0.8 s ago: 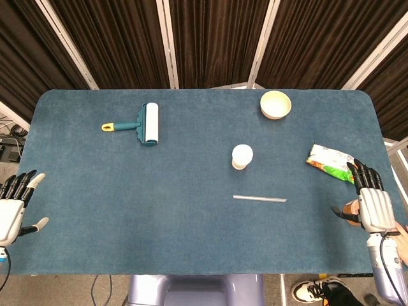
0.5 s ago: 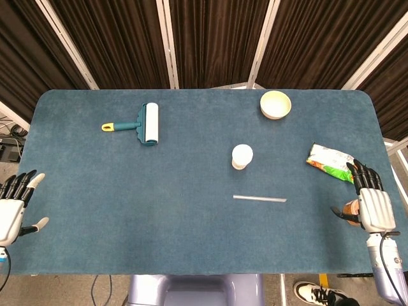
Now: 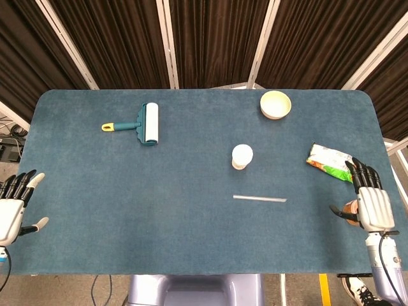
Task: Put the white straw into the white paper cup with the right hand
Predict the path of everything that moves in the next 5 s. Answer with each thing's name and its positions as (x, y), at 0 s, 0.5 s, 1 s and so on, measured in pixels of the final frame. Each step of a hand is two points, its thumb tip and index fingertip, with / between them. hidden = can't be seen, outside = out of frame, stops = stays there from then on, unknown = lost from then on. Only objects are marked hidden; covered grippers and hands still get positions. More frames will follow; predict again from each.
right robot hand: (330, 207)/(346, 161) (312, 191)/(324, 149) (272, 197)/(277, 176) (250, 201)/(253, 189) (245, 202)/(247, 193) (244, 202)/(245, 196) (245, 202)/(247, 196) (249, 201)/(249, 193) (249, 201)/(250, 192) (249, 201)/(250, 193) (250, 195)/(251, 190)

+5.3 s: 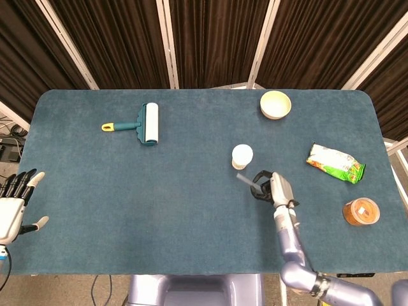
white straw: (259, 187) (269, 154) (263, 133) (245, 133) (242, 135) (247, 135) (240, 142) (238, 146) stops
right robot hand: (252, 189)/(253, 183) (268, 156)/(269, 147) (263, 132)/(266, 126) (244, 132)/(247, 126) (240, 133)/(244, 128) (245, 132)/(249, 127) (241, 138)/(245, 133) (261, 138)/(266, 129) (293, 148)/(301, 129) (317, 198)/(334, 153) (331, 203)/(352, 158)

